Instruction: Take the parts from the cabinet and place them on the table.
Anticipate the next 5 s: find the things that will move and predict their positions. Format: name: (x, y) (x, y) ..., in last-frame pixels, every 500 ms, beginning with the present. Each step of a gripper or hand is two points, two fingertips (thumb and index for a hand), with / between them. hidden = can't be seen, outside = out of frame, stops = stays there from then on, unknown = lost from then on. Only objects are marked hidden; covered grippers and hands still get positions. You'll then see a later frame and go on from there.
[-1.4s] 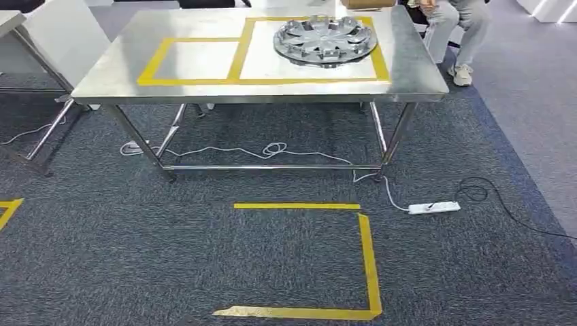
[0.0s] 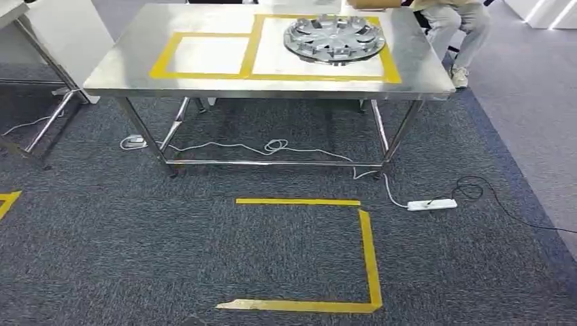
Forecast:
left gripper: outside outside (192, 321)/(206, 325) (193, 320)/(208, 325) (189, 314)/(207, 325) (185, 312)/(206, 325) stops
left hand: outside outside outside (475, 44)/(472, 49) (426, 37)/(423, 40) (352, 30)/(348, 34) (288, 29)/(284, 33) (224, 31)/(220, 35) (156, 36)/(152, 40) (79, 51)/(75, 53) outside
right hand: outside outside outside outside (508, 71)/(509, 81) (466, 61)/(470, 70) (402, 49)/(408, 58) (339, 42)/(346, 51) (274, 39)/(282, 47) (201, 45)/(211, 52) (130, 50)/(142, 59)

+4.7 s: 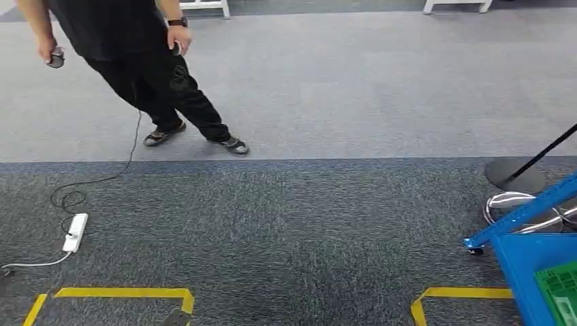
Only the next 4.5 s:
left gripper: (182, 312)/(204, 325) (181, 309)/(204, 325) (176, 305)/(200, 323) (170, 301)/(195, 319) (174, 303)/(197, 324) stops
right hand: (171, 48)/(181, 55) (103, 52)/(115, 61) (25, 74)/(42, 82) outside outside outside outside outside outside outside

